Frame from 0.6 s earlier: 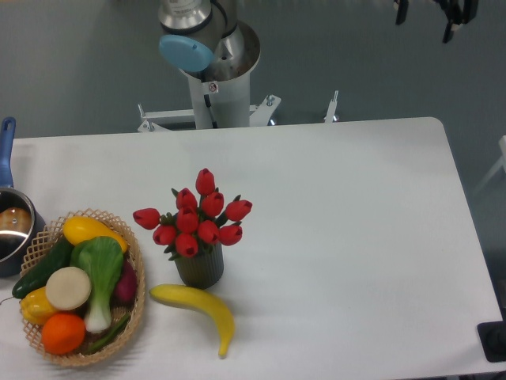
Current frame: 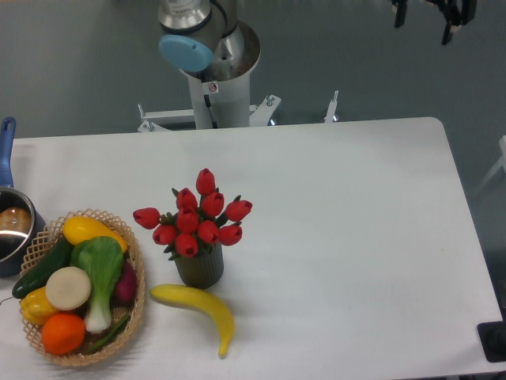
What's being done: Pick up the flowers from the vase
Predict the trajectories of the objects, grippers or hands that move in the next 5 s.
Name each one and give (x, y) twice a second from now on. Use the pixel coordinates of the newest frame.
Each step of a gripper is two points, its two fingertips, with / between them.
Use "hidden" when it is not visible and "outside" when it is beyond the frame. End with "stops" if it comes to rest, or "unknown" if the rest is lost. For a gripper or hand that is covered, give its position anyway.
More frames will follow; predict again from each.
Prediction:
gripper: (445, 41)/(400, 26) (421, 68)/(376, 55) (395, 97)/(347, 85) (357, 127)/(310, 111) (312, 157)/(270, 133) (284, 175)/(246, 147) (290, 200)/(251, 169) (273, 230)/(235, 198) (242, 236)/(208, 201) (227, 243)/(196, 207) (211, 247)/(183, 210)

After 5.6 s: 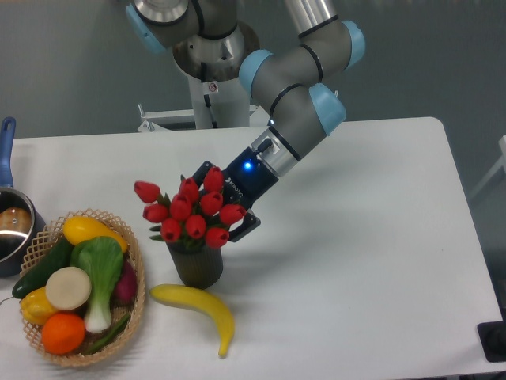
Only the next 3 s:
red tulip bouquet: (191, 218) (193, 218) (195, 217) (191, 201) (185, 179) (190, 152) (226, 117)
gripper: (203, 246)/(180, 215) (198, 244)/(184, 225) (199, 241)/(186, 225) (198, 230)/(184, 214) (186, 211)/(171, 193) (188, 188)/(171, 170) (221, 154)/(199, 138)

